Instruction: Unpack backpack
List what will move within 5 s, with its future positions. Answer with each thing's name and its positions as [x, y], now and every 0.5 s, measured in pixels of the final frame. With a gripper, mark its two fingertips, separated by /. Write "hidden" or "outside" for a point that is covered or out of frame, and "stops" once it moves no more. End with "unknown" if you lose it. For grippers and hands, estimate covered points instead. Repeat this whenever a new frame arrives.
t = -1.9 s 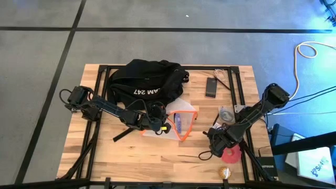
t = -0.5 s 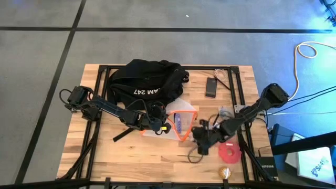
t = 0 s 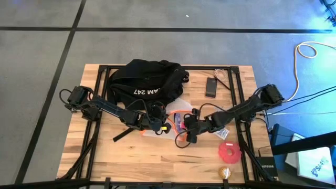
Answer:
small pink-capped bottle: [182, 125] [183, 125] [182, 124] [181, 124] [180, 121] [180, 122] [179, 121] [178, 121] [176, 121] stops
blue tube: [178, 123] [178, 123] [178, 123] [177, 122] [176, 121] [175, 121] [175, 121] [174, 121] [172, 120] stops
robot's right gripper: [183, 129]/[185, 122] [182, 129]/[183, 123] [187, 126]/[187, 126] [184, 127]/[184, 127] [181, 130]/[181, 129] [186, 125]/[186, 125] [186, 121]/[186, 121] [183, 122]/[183, 122] [180, 125]/[180, 125] [175, 125]/[175, 125] [187, 128]/[187, 128]

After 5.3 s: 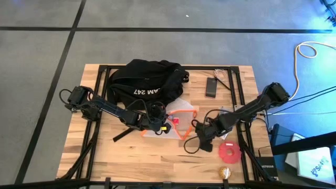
round golden wrapped snack: [225, 172] [225, 172] [225, 172] [225, 172] [225, 172] [225, 172] [225, 171] hidden hidden hidden [182, 128]
robot's right gripper: [203, 139]/[203, 138] [219, 164]/[223, 157] [224, 172]/[232, 164] [222, 174]/[231, 166] [222, 178]/[230, 170] [221, 177]/[229, 170] [223, 176]/[228, 171] [224, 176]/[228, 172] [213, 179]/[216, 174] [181, 157]/[179, 150] [178, 127]/[181, 122]

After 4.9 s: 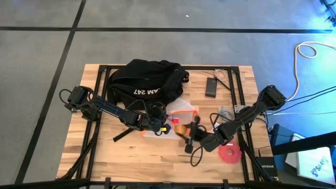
round golden wrapped snack: [181, 130] [187, 122] [183, 125] [182, 125] [182, 127] [185, 127] [186, 127] [186, 127] [186, 126] [186, 123] hidden
robot's right gripper: [176, 133]/[178, 127] [183, 124]/[186, 119] [180, 128]/[183, 123] [180, 128]/[183, 123] [179, 131]/[184, 123] [181, 126]/[184, 120] [183, 126]/[185, 121] [190, 139]/[190, 137] [191, 164]/[191, 164] [185, 143]/[185, 143] [187, 110]/[187, 110]

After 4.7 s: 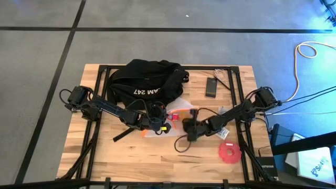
robot's right gripper: [184, 123]/[184, 123] [190, 110]/[190, 110] [190, 128]/[190, 128] [198, 141]/[198, 141] [207, 135]/[207, 135] [228, 129]/[229, 129] [231, 130]/[234, 124] [227, 128]/[230, 123] [228, 121]/[230, 115] [226, 121]/[227, 115] [225, 123]/[225, 120]

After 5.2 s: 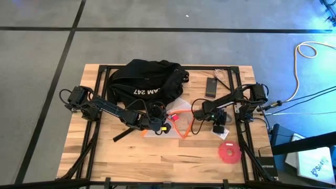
coiled gray cable: [225, 115] [225, 114] hidden hidden [180, 146] [186, 125] [185, 123] [184, 122] stops
robot's right gripper: [226, 122]/[226, 121] [229, 119]/[229, 119] [221, 120]/[221, 120] [198, 131]/[198, 131] [183, 148]/[183, 148] [189, 130]/[189, 130] [187, 127]/[187, 126] [185, 126]/[187, 119] [187, 124]/[189, 117] [194, 141]/[196, 137] [212, 134]/[214, 129]

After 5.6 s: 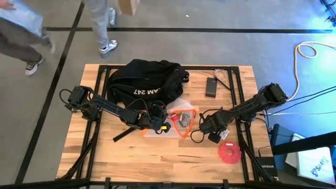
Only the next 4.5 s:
small blue and white packet: [220, 131] [220, 131] [220, 131] [220, 132] [214, 132] [205, 131] [194, 129] [183, 127] stops
robot's right gripper: [217, 135]/[223, 124] [217, 136]/[224, 124] [217, 136]/[224, 125] [220, 138]/[226, 127] [220, 136]/[223, 128] [199, 144]/[199, 135] [182, 130]/[182, 119] [180, 128]/[182, 116] [181, 131]/[183, 119] [186, 127]/[186, 123]

